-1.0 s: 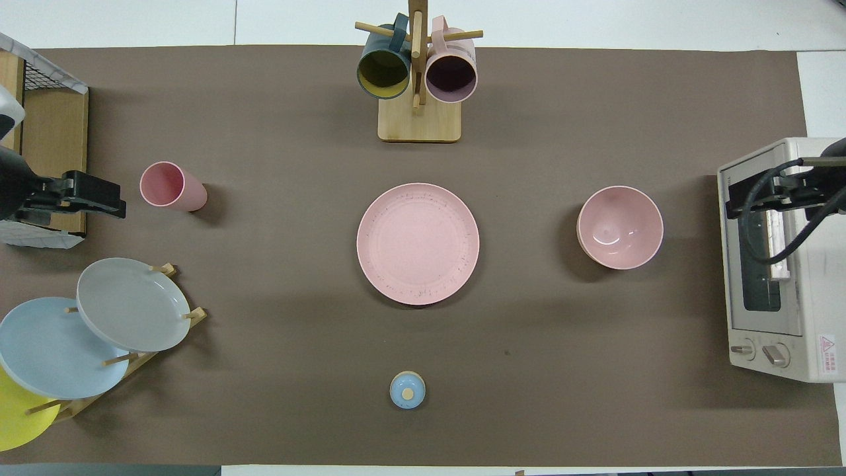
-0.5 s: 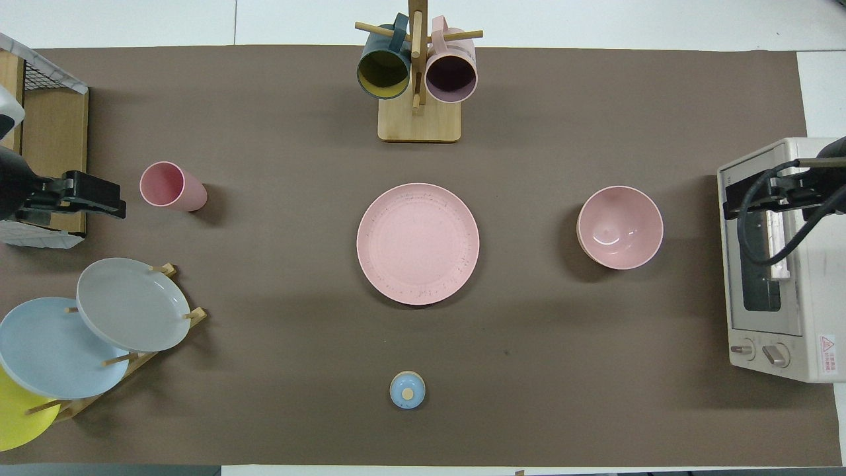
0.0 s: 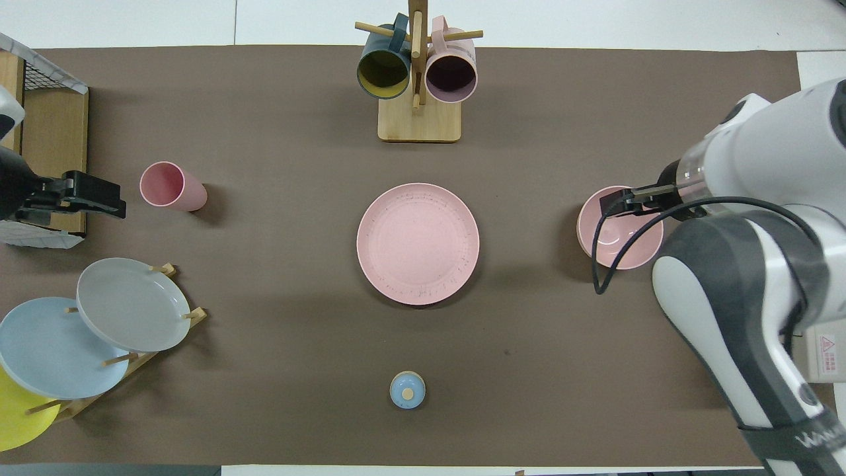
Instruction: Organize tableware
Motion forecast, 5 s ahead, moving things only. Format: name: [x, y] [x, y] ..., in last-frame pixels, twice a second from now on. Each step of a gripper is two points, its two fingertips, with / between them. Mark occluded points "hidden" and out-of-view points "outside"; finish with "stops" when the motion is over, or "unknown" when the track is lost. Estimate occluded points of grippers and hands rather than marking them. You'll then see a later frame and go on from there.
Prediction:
pink bowl: [620, 227] [620, 227] [620, 227] [618, 227] [496, 227] [443, 233] [424, 240] [423, 241] hidden [423, 241] [423, 241]
pink cup: [172, 186] [172, 186] [172, 186] [172, 186] [172, 186] [172, 186] [172, 186] [172, 187] [174, 190] [161, 180] [257, 185]
robot's left gripper: [117, 208]/[45, 215] [117, 208]/[45, 215] [120, 209]/[48, 216] [120, 209]/[48, 216] [148, 194]/[83, 201] [198, 184]/[146, 190] [204, 180]/[154, 186] [210, 180]/[162, 186] [197, 189]/[190, 190] [180, 175]/[178, 175] [300, 175]/[297, 176]
robot's right gripper: [666, 203]/[607, 210] [603, 228]/[555, 234] [585, 235]/[559, 238] [566, 233]/[563, 233] [445, 241]/[442, 241] [382, 238]/[380, 238] [388, 244]/[385, 244] [385, 242]/[375, 242] [398, 218]/[377, 217] [544, 186]/[495, 187] [746, 210]/[670, 215]

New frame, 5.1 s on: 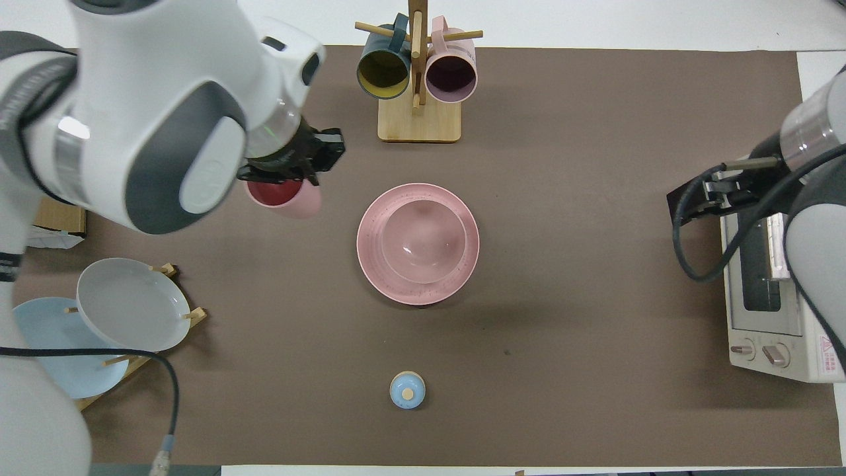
pink cup: [282, 186] hidden hidden hidden hidden hidden hidden [424, 238] stops
robot's left gripper: [337, 183]/[334, 184] [433, 207]/[430, 207] [436, 220]/[434, 220] [435, 226]/[433, 226] [440, 230]/[438, 230] [446, 232]/[436, 235] [454, 218]/[405, 231] [318, 188]/[253, 204] [125, 208]/[49, 218] [117, 208]/[45, 219] [104, 224]/[28, 235]
robot's right gripper: [760, 220]/[686, 225] [770, 221]/[699, 226] [773, 218]/[703, 226] [775, 218]/[703, 227] [791, 218]/[719, 226] [805, 220]/[731, 227] stops

